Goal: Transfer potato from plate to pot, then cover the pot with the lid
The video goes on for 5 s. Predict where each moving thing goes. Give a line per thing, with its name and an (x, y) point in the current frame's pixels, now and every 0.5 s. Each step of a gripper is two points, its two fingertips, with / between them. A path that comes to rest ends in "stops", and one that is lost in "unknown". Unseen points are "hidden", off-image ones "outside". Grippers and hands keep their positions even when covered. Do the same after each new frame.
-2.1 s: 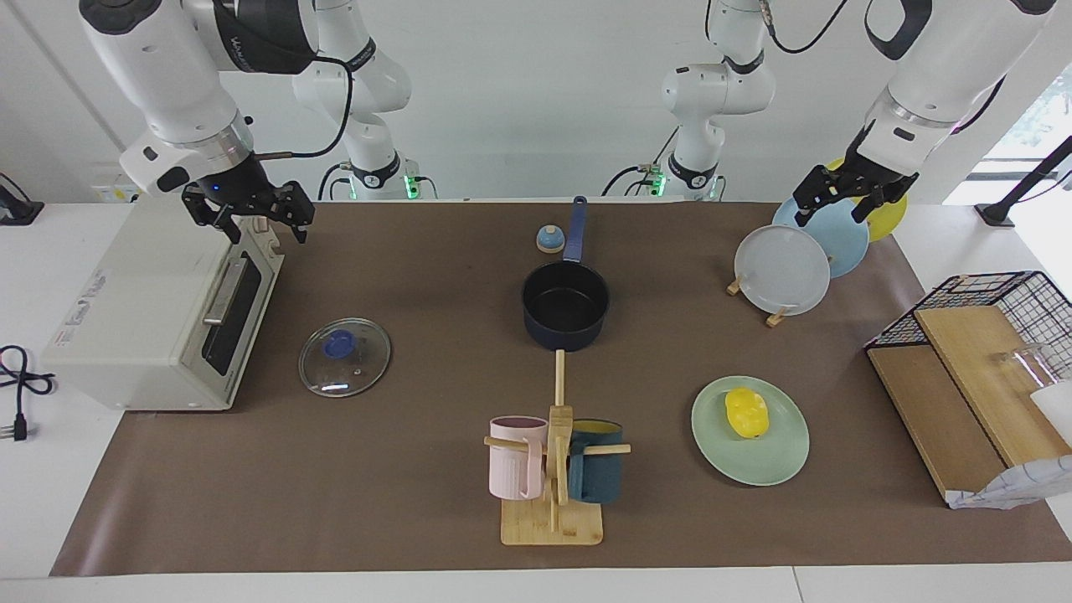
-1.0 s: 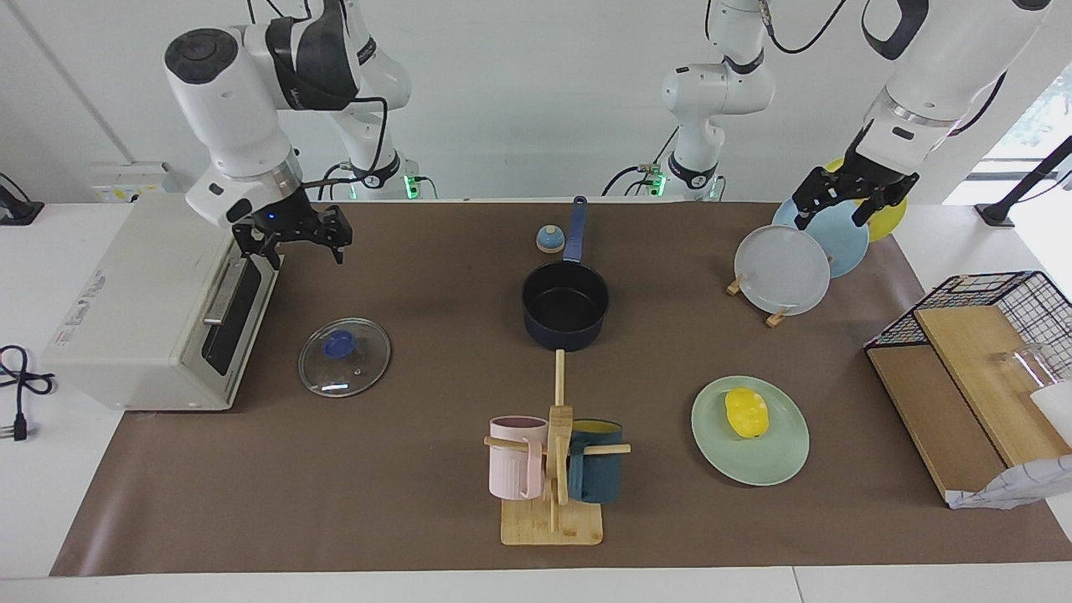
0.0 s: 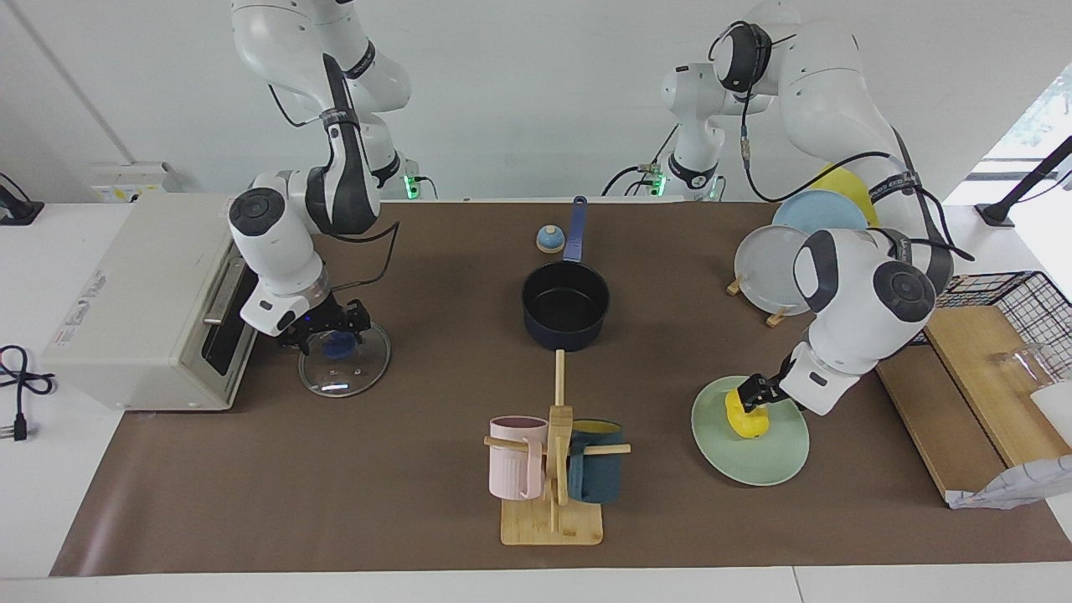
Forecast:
yellow potato: (747, 412) (747, 412) (747, 412) (749, 399) (721, 358) (611, 278) (571, 293) (565, 299) stops
glass lid with blue knob: (345, 357) (345, 357) (345, 357) (344, 355) (343, 345) (344, 311) (347, 282) (348, 283) (350, 283) (354, 282) (437, 277)
robot's left gripper: (752, 407)/(802, 404) (748, 420)/(798, 419) (738, 421)/(786, 420) (744, 421)/(776, 420) (736, 362)/(769, 358) (583, 285)/(615, 284) (560, 300)/(589, 299) (552, 306)/(579, 307) (553, 306)/(580, 307) (558, 301)/(603, 301) (721, 258)/(777, 256)
robot's right gripper: (308, 351)/(357, 341) (315, 354)/(363, 344) (316, 354)/(363, 345) (321, 355)/(357, 347) (325, 349)/(358, 342) (321, 298)/(359, 289) (325, 277)/(363, 269) (326, 277)/(364, 269) (327, 277)/(366, 269) (331, 276)/(370, 268) (412, 269)/(450, 263)

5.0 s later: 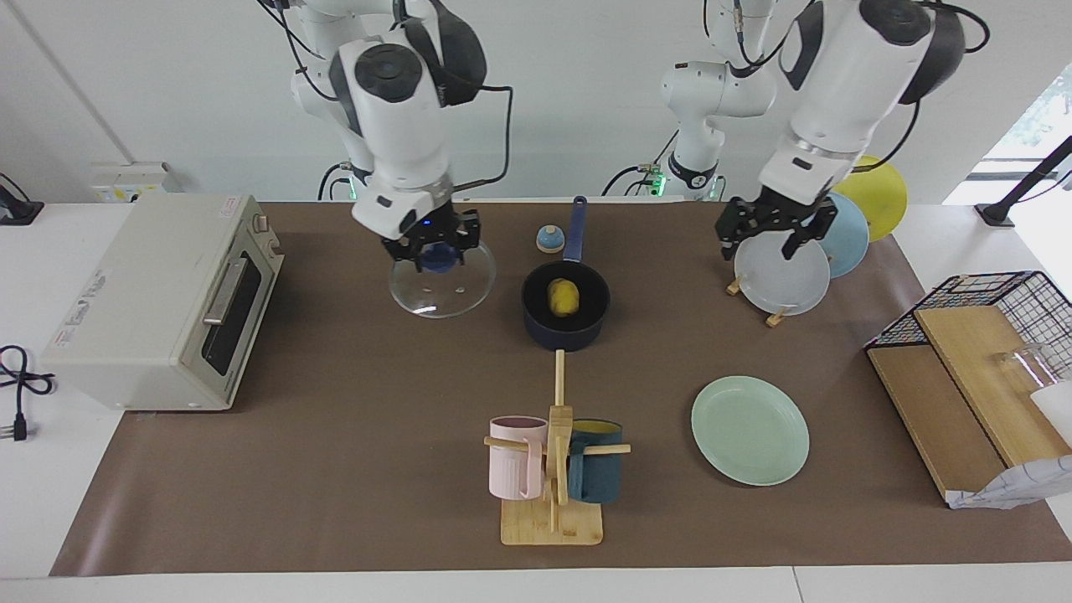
glass lid with blue knob: (442, 276) (549, 285) (569, 295) stops
robot's left gripper: (730, 257)/(786, 255) (806, 252)/(862, 252) (803, 234)/(859, 233) (810, 233)/(867, 232) stops
robot's right gripper: (422, 268)/(459, 262) (553, 276)/(586, 271) (555, 292)/(586, 288) (552, 293)/(583, 289) (552, 291)/(583, 288) (552, 289)/(584, 287) (552, 290)/(583, 287) (549, 289)/(586, 287) (542, 286)/(590, 283) (444, 281)/(500, 281) (317, 235)/(380, 239)

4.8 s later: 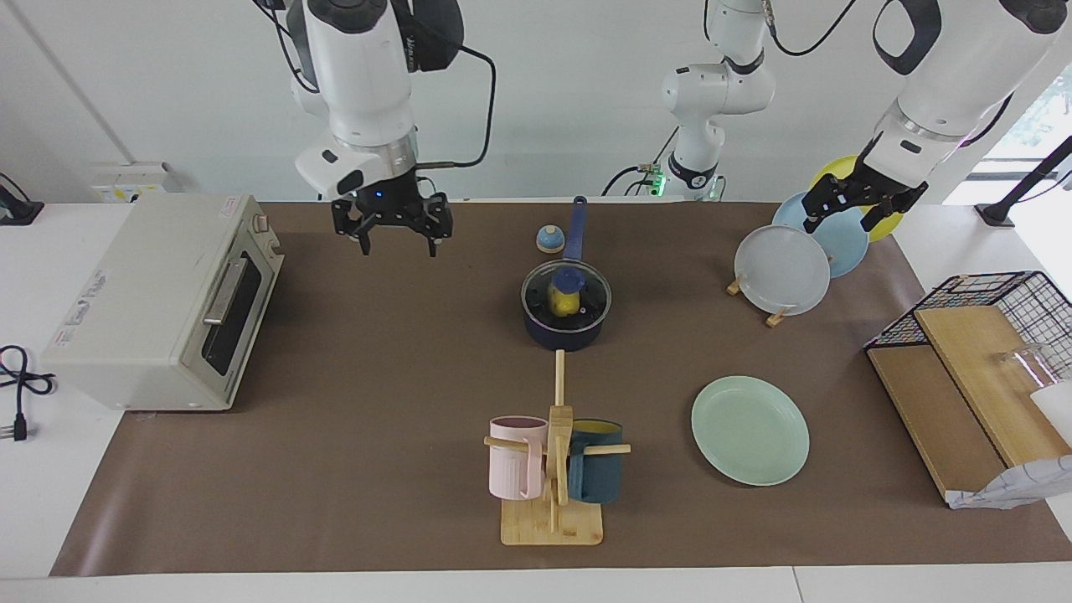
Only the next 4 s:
robot's right gripper: (369, 251)/(430, 253) (278, 233)/(340, 235) (282, 230)/(343, 232) (279, 234)/(340, 237) (264, 238)/(325, 241) (258, 235)/(319, 238) (260, 236)/(320, 239) (267, 235)/(326, 237) (246, 235)/(304, 240)

